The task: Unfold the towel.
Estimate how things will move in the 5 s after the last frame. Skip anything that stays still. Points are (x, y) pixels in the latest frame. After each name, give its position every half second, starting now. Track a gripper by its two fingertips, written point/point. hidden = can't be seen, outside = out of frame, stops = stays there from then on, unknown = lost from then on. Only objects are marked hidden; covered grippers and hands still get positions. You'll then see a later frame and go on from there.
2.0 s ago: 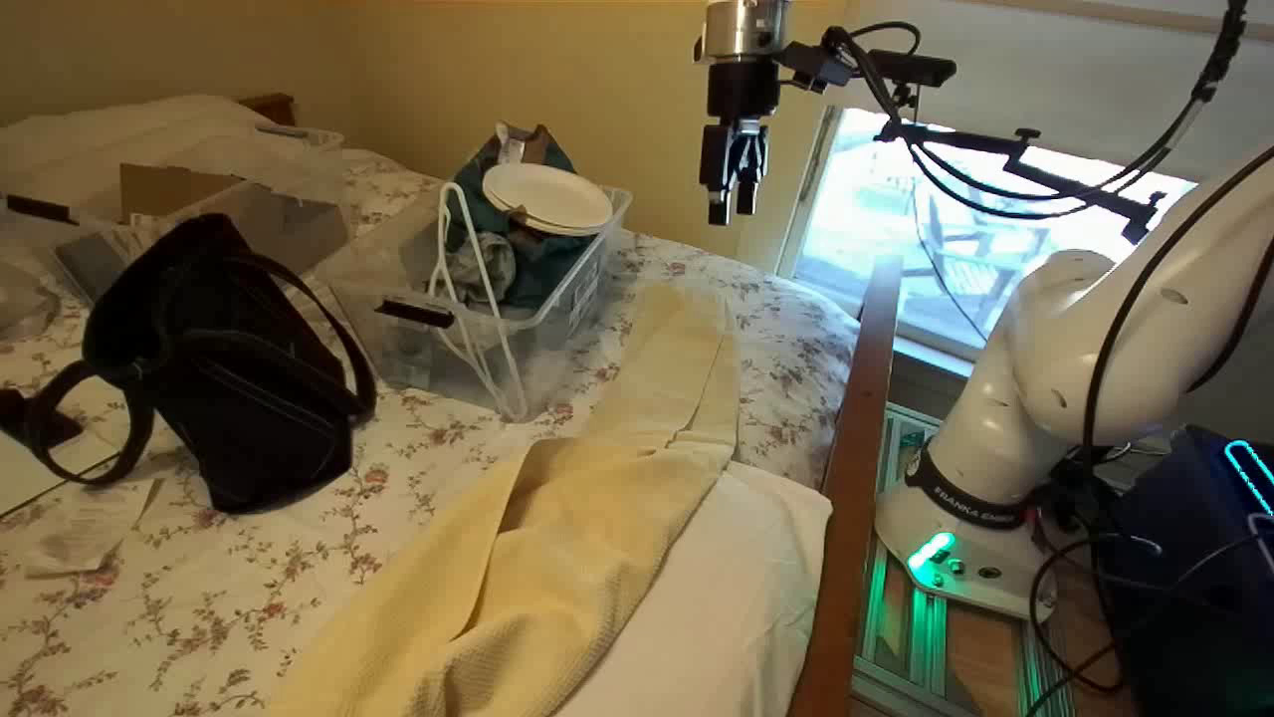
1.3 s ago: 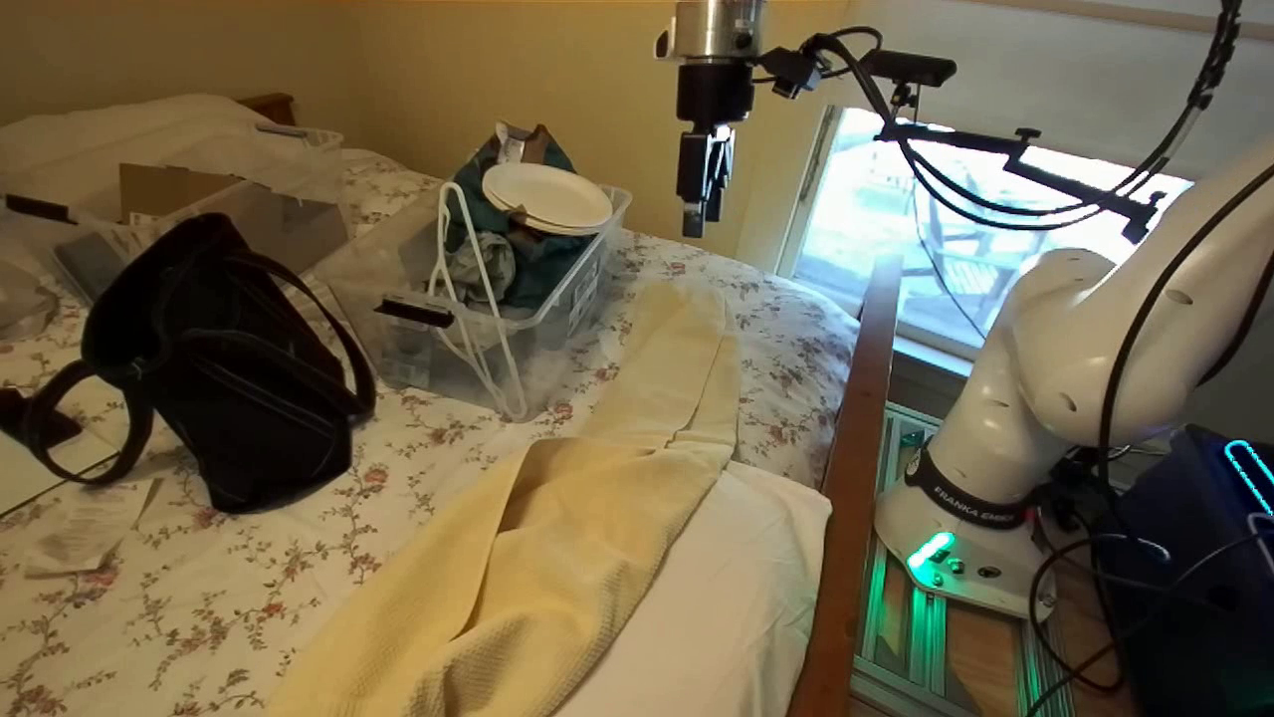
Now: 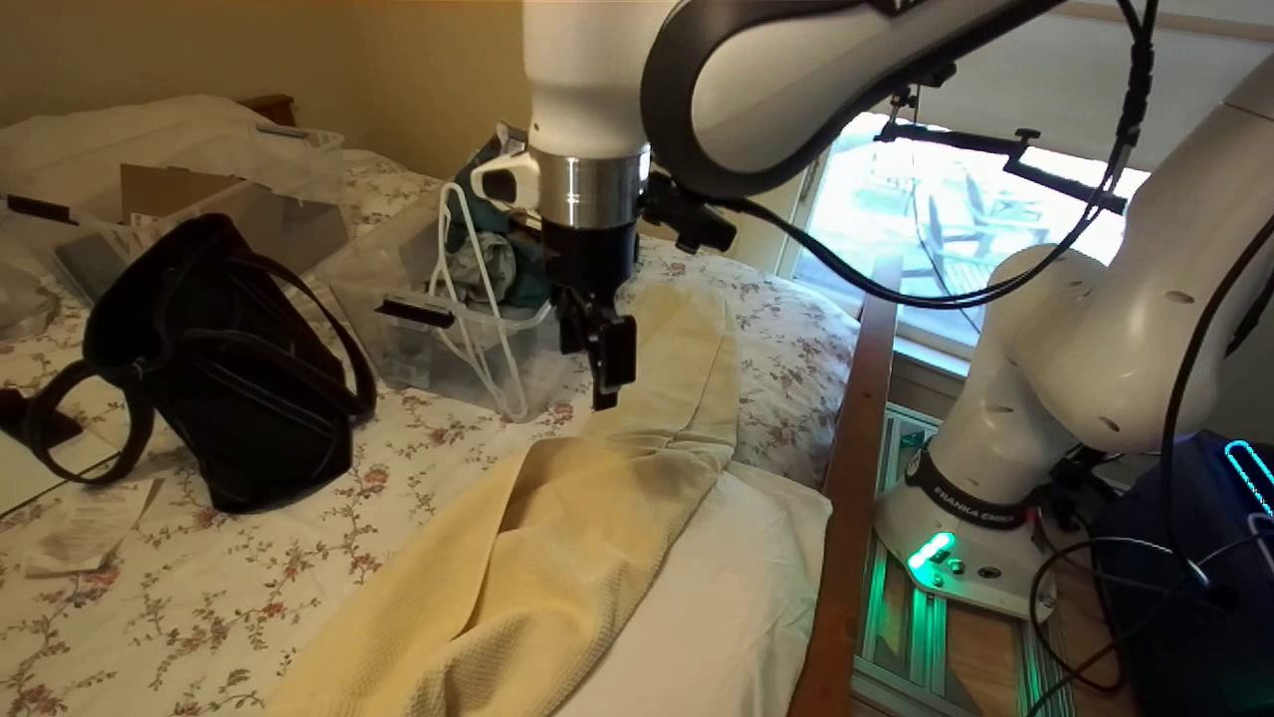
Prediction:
yellow towel: (551, 538) (551, 538) (551, 538) (548, 536) (534, 528) (522, 520) (522, 508) (516, 536) stops
gripper: (571, 352)/(602, 403) (497, 422)/(542, 480) (492, 424)/(543, 479) (472, 442)/(522, 481) (465, 467)/(483, 481) (419, 400)/(422, 402) (428, 371)/(432, 381) (380, 487)/(411, 528) (336, 560)/(412, 601) (400, 588)/(450, 604) (383, 633)/(397, 637)

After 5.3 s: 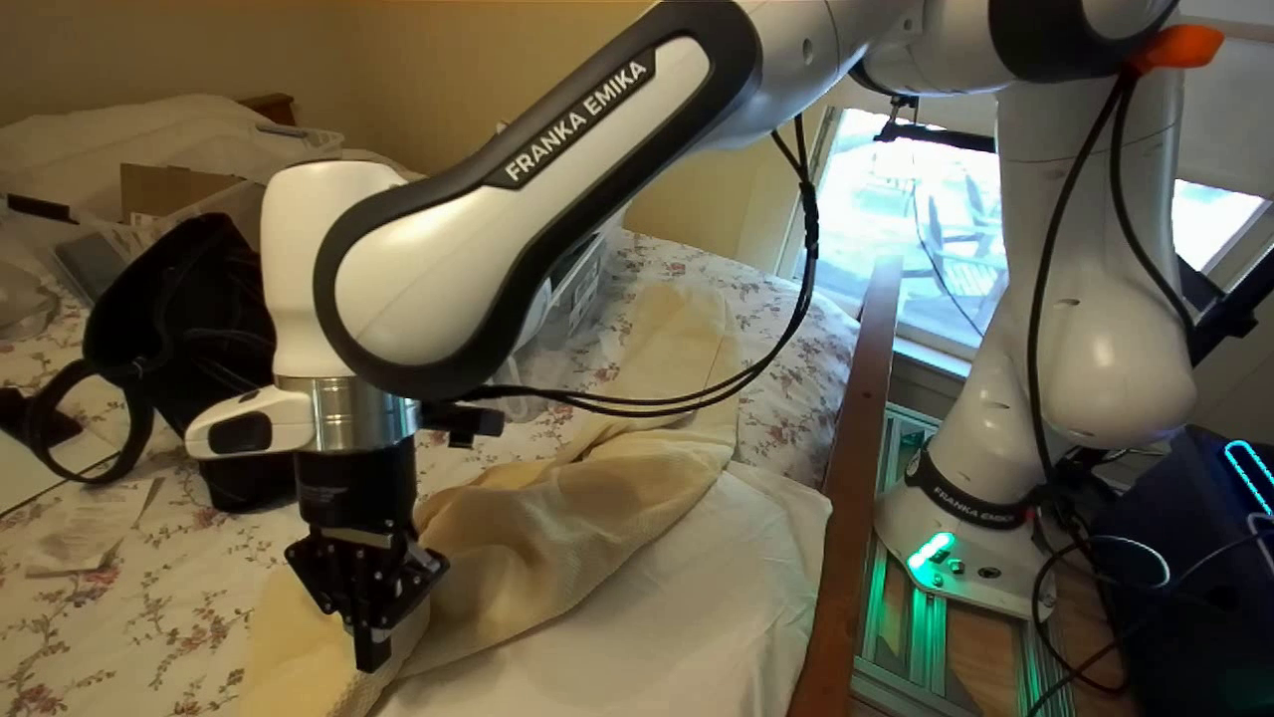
yellow towel: (516, 536) (516, 536) (516, 536) (516, 536) (516, 540) (541, 549) (554, 552) stops
gripper: (377, 659)/(378, 660) (366, 606)/(399, 617) (377, 580)/(434, 604) (408, 604)/(427, 612) (407, 627)/(411, 628) outside outside outside (380, 688)/(495, 715) (372, 706)/outside (445, 686)/(537, 705)

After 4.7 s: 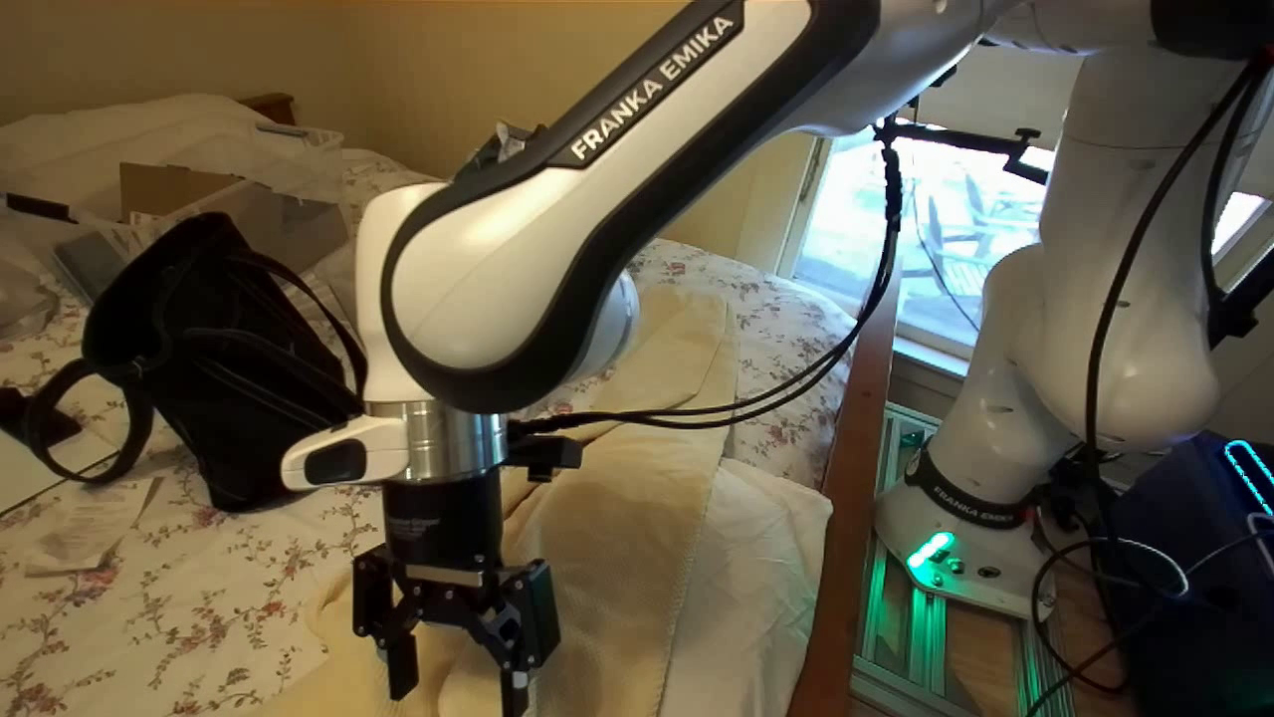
yellow towel: (557, 552) (557, 552) (557, 552) (557, 552) (557, 552) (554, 555) (547, 563) (545, 568) stops
gripper: (411, 691)/(514, 713) (463, 694)/(544, 711) (450, 685)/(532, 704) (452, 688)/(510, 704) (473, 702)/(496, 708) outside outside outside outside outside outside

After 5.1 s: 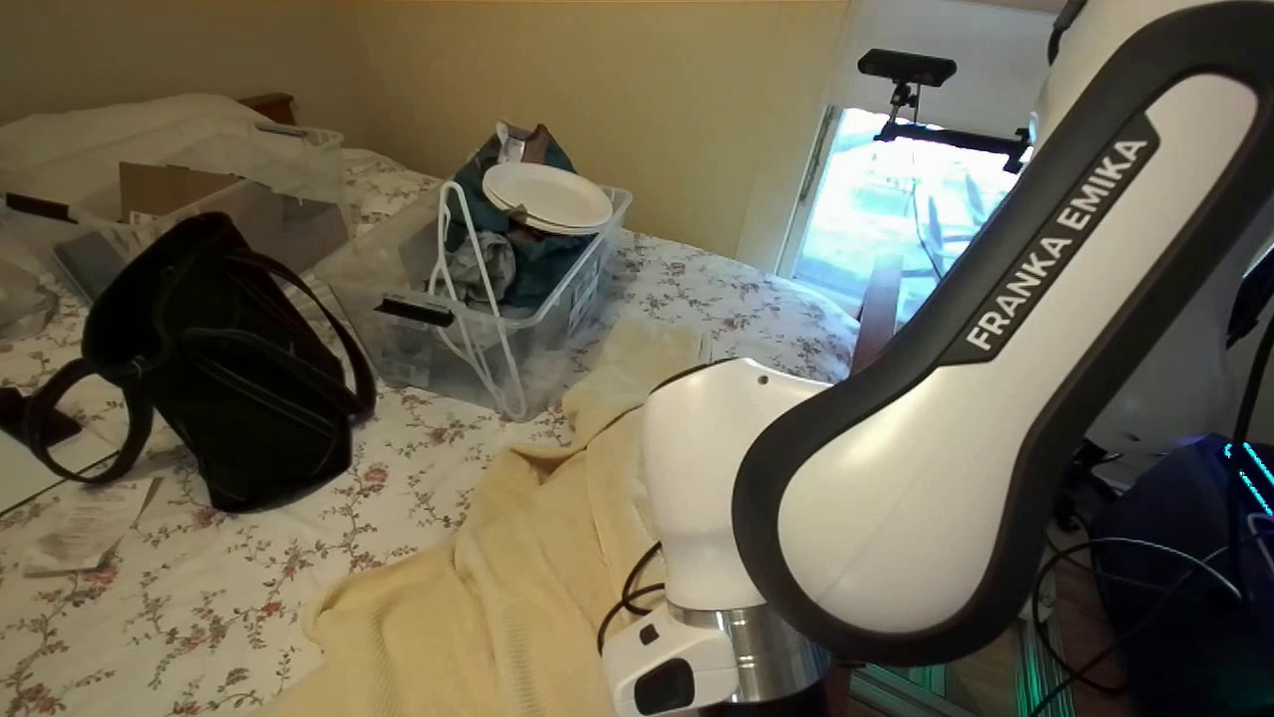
yellow towel: (543, 578) (543, 578) (543, 578) (543, 578) (543, 578) (543, 578) (543, 578) (545, 578) (571, 576) (585, 574) (589, 574)
gripper: outside outside (628, 688)/outside (618, 541)/(687, 591) (611, 486)/(674, 528) (595, 510)/(660, 541) (609, 537)/(641, 551) (640, 541)/(646, 544) (731, 557)/(736, 562) (765, 557)/(789, 584) (712, 505)/(767, 565)

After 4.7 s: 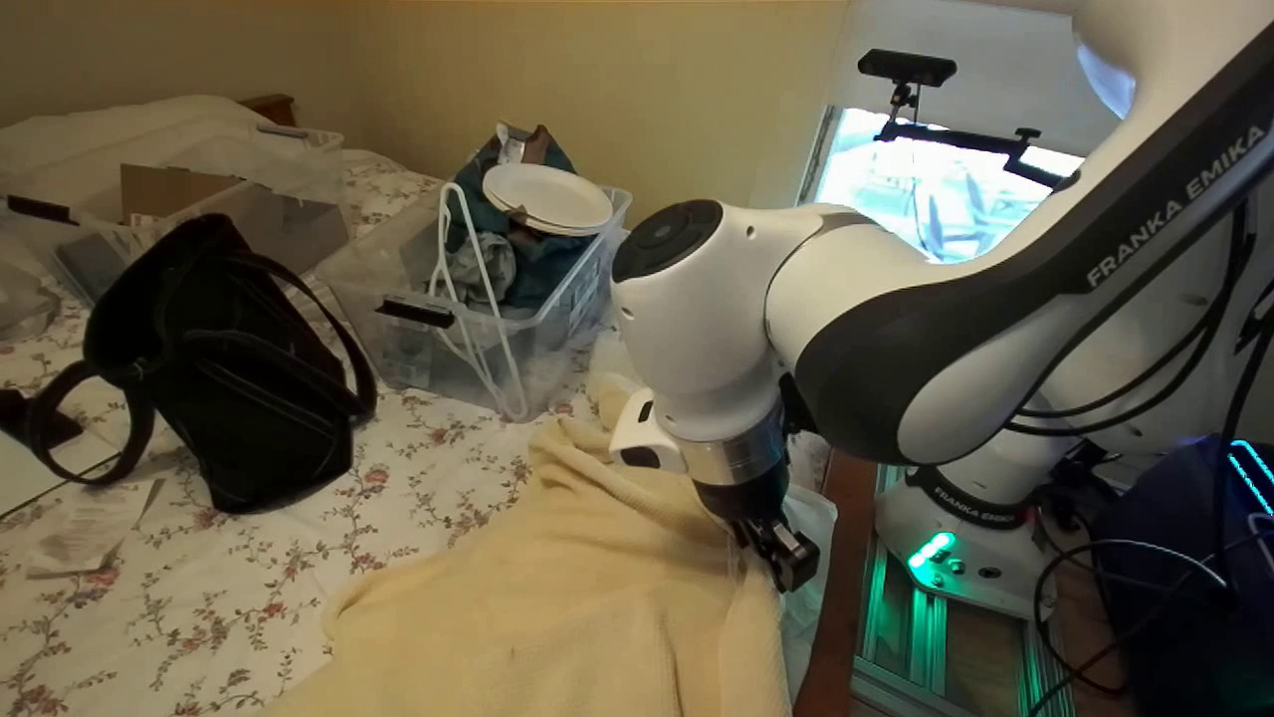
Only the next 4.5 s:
gripper: (749, 541)/(783, 579) (689, 494)/(750, 557) (635, 456)/(686, 516) (604, 449)/(630, 502) (597, 477)/(603, 503) (596, 494)/(597, 497) (558, 469)/(559, 472) (542, 454)/(544, 464) (593, 424)/(606, 471) (669, 356)/(690, 435)

